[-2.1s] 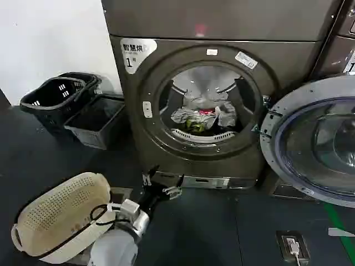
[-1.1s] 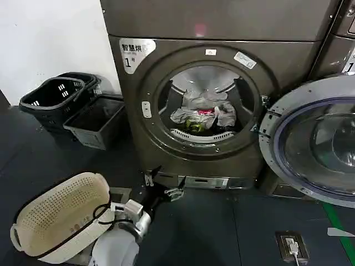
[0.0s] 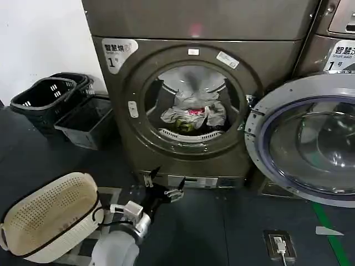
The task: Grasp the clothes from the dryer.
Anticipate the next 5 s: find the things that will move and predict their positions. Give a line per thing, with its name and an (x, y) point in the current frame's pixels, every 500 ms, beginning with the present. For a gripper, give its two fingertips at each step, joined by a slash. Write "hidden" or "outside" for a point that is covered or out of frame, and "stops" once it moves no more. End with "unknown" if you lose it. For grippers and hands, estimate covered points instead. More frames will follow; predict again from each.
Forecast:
olive green garment: (185, 126) (182, 126) (174, 127) (168, 127) (166, 127) (166, 127) (165, 129) (165, 131) (164, 134) (164, 136) (162, 140)
left gripper: (160, 167)/(185, 177) (160, 167)/(185, 177) (161, 167)/(186, 178) (161, 167)/(186, 178) (161, 167)/(186, 177) (159, 167)/(184, 177) (157, 166)/(182, 177) (156, 165)/(181, 175) (153, 165)/(179, 175) (151, 165)/(176, 175) (148, 164)/(174, 173)

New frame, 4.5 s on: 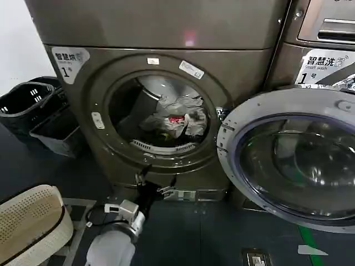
olive green garment: (164, 136) (162, 140) (160, 145) (159, 150) (157, 156) (156, 162) (156, 167) (155, 172) stops
left gripper: (151, 165)/(176, 175) (148, 164)/(174, 173) (146, 163)/(171, 171) (145, 162)/(170, 169) (144, 162)/(170, 169) (143, 162)/(170, 168) (142, 162)/(169, 167) (141, 161)/(168, 166) (150, 158)/(167, 165) (159, 154)/(166, 165) (168, 151)/(165, 165)

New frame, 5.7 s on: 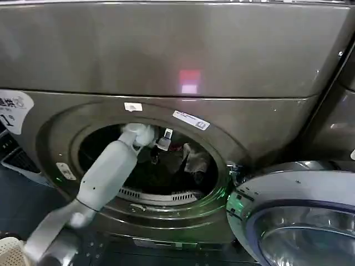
olive green garment: (155, 172) (155, 172) (155, 172) (155, 173) (156, 172) (157, 172) (159, 172) (165, 168) (171, 159) (171, 153) (167, 153)
left gripper: (162, 156)/(163, 170) (157, 160)/(157, 176) (152, 164)/(153, 179) (149, 167)/(152, 180) (150, 169)/(153, 177) (153, 170)/(155, 174) (156, 169)/(158, 171) (163, 160)/(165, 163) (170, 145)/(172, 147) (167, 136)/(170, 137) (158, 137)/(162, 138)

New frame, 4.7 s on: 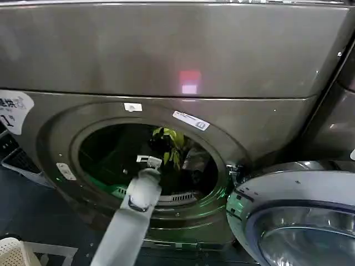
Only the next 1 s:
left gripper: (164, 134)/(167, 135) (155, 140)/(158, 140) (154, 142)/(157, 142)

